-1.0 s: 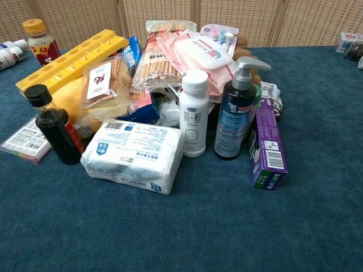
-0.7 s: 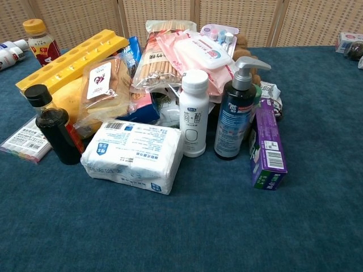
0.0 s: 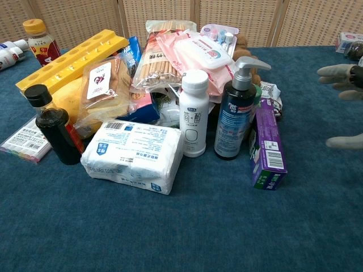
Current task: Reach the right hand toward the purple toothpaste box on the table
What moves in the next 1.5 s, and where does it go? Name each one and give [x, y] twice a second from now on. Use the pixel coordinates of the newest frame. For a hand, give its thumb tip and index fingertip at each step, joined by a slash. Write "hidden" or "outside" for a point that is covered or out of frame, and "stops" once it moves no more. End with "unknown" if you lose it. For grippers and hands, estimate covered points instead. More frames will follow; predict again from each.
pink wet wipes pack: [198, 60] [198, 60] [191, 55] [194, 57]
green-capped bottle: [250, 110] [250, 110] hidden [234, 106]
right robot hand: [327, 143]/[318, 72] [259, 138]/[256, 69] [222, 141]/[234, 75] [219, 129]/[239, 80]

